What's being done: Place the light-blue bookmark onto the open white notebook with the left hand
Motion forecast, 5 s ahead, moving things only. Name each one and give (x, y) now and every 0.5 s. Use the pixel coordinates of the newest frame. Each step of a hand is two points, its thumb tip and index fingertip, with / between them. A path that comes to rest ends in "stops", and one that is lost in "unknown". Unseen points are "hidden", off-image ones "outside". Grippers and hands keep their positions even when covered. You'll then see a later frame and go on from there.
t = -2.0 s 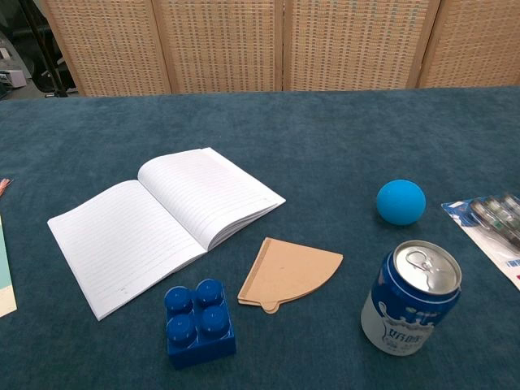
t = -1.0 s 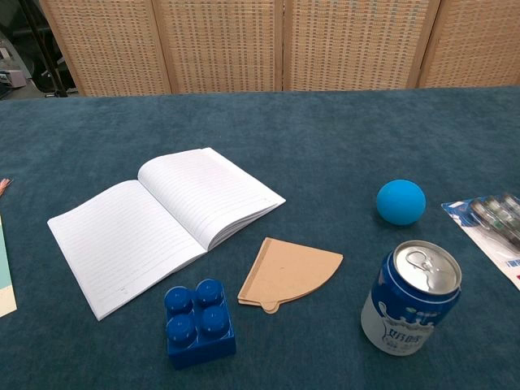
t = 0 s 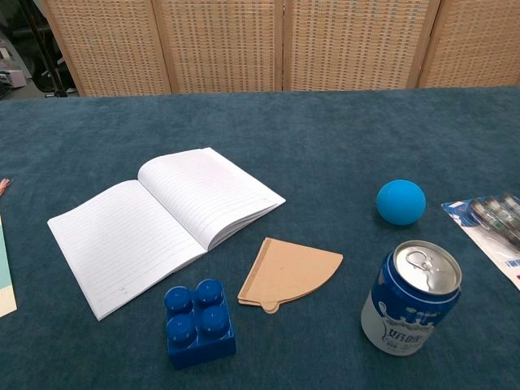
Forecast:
left five-fingered robot hand: outside outside outside (0, 250)/(0, 225) (0, 261)/(15, 235) (0, 270)/(19, 245) (0, 275)/(18, 250) (0, 278)/(16, 255) (0, 280)/(14, 258) (0, 281)/(8, 261) (0, 282)/(2, 263)

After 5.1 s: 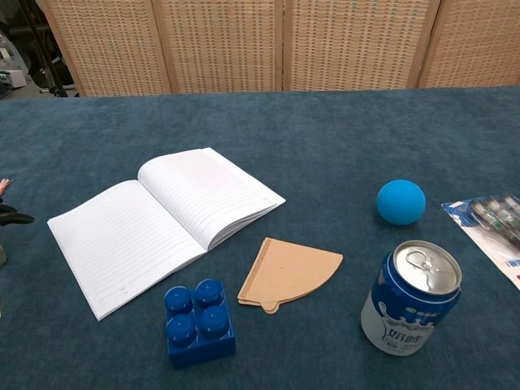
light-blue bookmark with pink tassel: (0, 278) (0, 250) (16, 214) (73, 214) (114, 222) (124, 220) (131, 222) (137, 223) (142, 223) stops
left five-fingered robot hand: (0, 282)/(2, 263) (0, 260)/(3, 238) (0, 227)/(45, 201) (46, 225)/(103, 199) (88, 234)/(141, 210) (100, 231)/(150, 209) (107, 232)/(156, 210) (111, 232)/(167, 204) (113, 227)/(181, 190) (109, 213)/(168, 183) (97, 249)/(163, 230)

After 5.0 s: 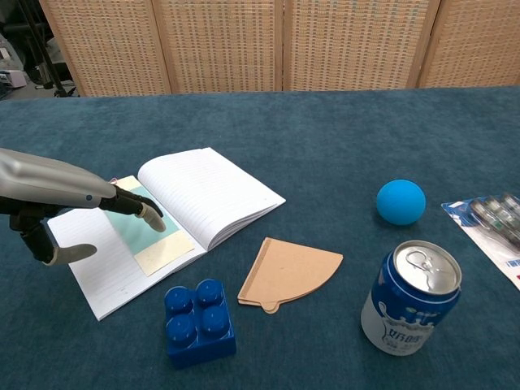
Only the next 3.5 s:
left five-fingered robot hand: (97, 249)/(163, 230) (94, 264)/(162, 247) (89, 266)/(156, 250) (95, 269)/(162, 253) (98, 267)/(165, 251) (99, 235)/(164, 215) (68, 162)/(129, 128) (0, 142)/(36, 103)

